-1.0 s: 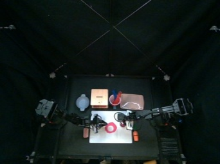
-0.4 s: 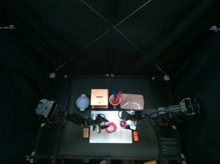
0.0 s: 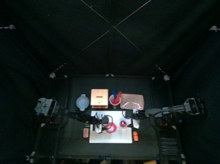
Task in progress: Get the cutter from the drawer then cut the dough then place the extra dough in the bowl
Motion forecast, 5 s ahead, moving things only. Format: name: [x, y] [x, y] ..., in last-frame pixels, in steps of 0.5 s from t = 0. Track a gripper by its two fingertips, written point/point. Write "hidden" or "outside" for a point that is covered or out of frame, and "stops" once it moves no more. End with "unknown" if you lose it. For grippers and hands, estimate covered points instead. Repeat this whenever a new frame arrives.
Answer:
pink dough ring: [111, 128] [111, 128] [111, 128] [111, 128] [111, 128] [111, 128] [111, 128] [111, 128] [112, 127] [115, 126] [106, 121]
left gripper: [109, 122]/[108, 129] [109, 122]/[109, 128] [110, 122]/[109, 127] [110, 123]/[109, 128] [110, 124]/[110, 128] [110, 124]/[110, 128] [110, 125]/[110, 128] [110, 125]/[110, 127] [110, 125]/[110, 127] [112, 124]/[112, 126] [102, 119]/[102, 121]

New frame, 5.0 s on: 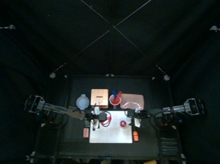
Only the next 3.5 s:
pink dough ring: [106, 121] [93, 111] [90, 107] [86, 104] [84, 102] stops
left gripper: [102, 119]/[102, 121] [90, 110]/[90, 111] [88, 105]/[88, 107] [85, 101]/[86, 102] [84, 100]/[85, 101] [84, 97]/[86, 101] [89, 101]/[89, 107] [94, 105]/[94, 113]
right gripper: [128, 117]/[128, 125] [128, 117]/[128, 124] [128, 117]/[128, 124] [128, 117]/[128, 124] [128, 117]/[128, 124] [127, 116]/[128, 124] [124, 113]/[125, 122] [120, 112]/[121, 121]

